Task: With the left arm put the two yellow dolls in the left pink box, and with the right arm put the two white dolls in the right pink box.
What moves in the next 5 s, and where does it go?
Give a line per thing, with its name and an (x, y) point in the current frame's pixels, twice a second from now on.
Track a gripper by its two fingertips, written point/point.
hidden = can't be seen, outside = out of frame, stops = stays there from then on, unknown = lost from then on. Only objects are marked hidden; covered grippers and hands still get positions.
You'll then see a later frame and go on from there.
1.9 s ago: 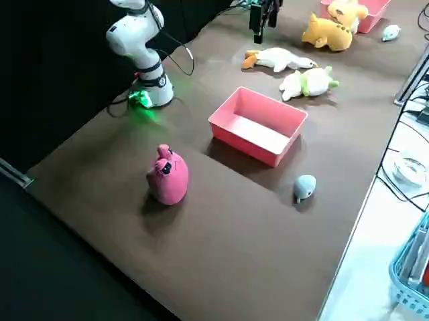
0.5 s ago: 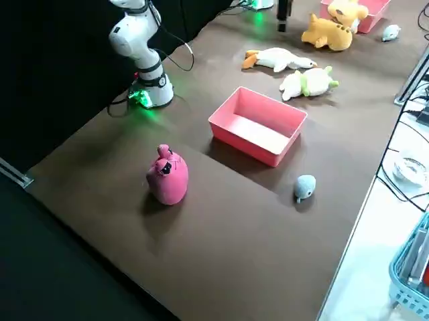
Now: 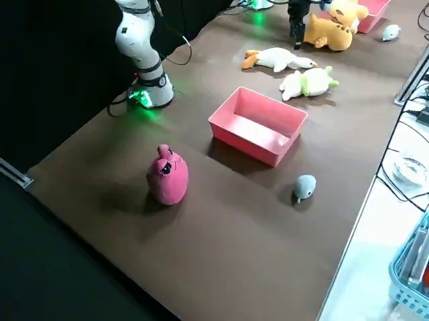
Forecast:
white plush doll with green scarf: (309, 83) (309, 83) (309, 83) (309, 83) (307, 85) (289, 93) (271, 102) (261, 109) (260, 114) stops
yellow plush doll with white belly: (347, 15) (347, 15) (347, 15) (347, 15) (347, 15) (348, 11) (348, 8) (349, 6) hidden (358, 1) (358, 2)
left gripper: (297, 48)/(292, 36) (301, 60)/(296, 48) (303, 68)/(298, 59) (304, 76)/(301, 69) (303, 83)/(301, 79) (285, 90)/(284, 86) (267, 97)/(267, 93) (259, 99)/(260, 94) (262, 96)/(263, 88) (272, 73)/(272, 63) (279, 56)/(277, 46)

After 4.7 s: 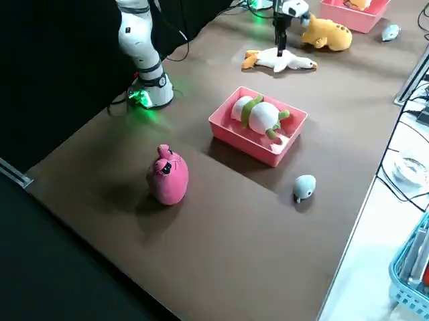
white plush goose with orange feet: (278, 60) (278, 60) (278, 60) (279, 58) (278, 61) (268, 83) (257, 106) (252, 120) (250, 125) (250, 128) (250, 130)
left gripper: (280, 56)/(277, 44) (279, 56)/(277, 47) (278, 57)/(276, 50) (278, 55)/(277, 50) (277, 57)/(276, 52) (266, 80)/(266, 76) (255, 104)/(257, 99) (252, 121)/(254, 116) (260, 120)/(262, 114) (277, 99)/(278, 90) (284, 79)/(286, 68)
right gripper: outside outside outside outside outside outside (339, 28)/(343, 19) (337, 32)/(341, 24) (335, 34)/(339, 28) (337, 29)/(341, 23) (339, 25)/(342, 20)

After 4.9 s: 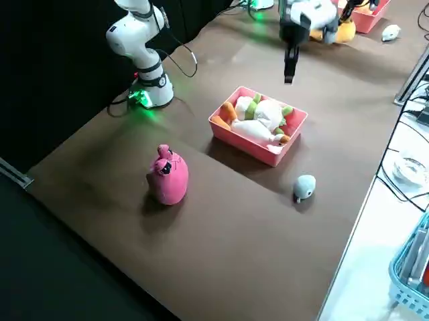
yellow spotted plush doll: (330, 28) hidden hidden hidden hidden (345, 1) stops
left gripper: (288, 83)/(289, 73) (272, 69)/(279, 56) (256, 55)/(268, 40) (245, 45)/(262, 28) (246, 44)/(263, 26) (247, 42)/(265, 24) (248, 40)/(266, 23) (249, 39)/(266, 21) stops

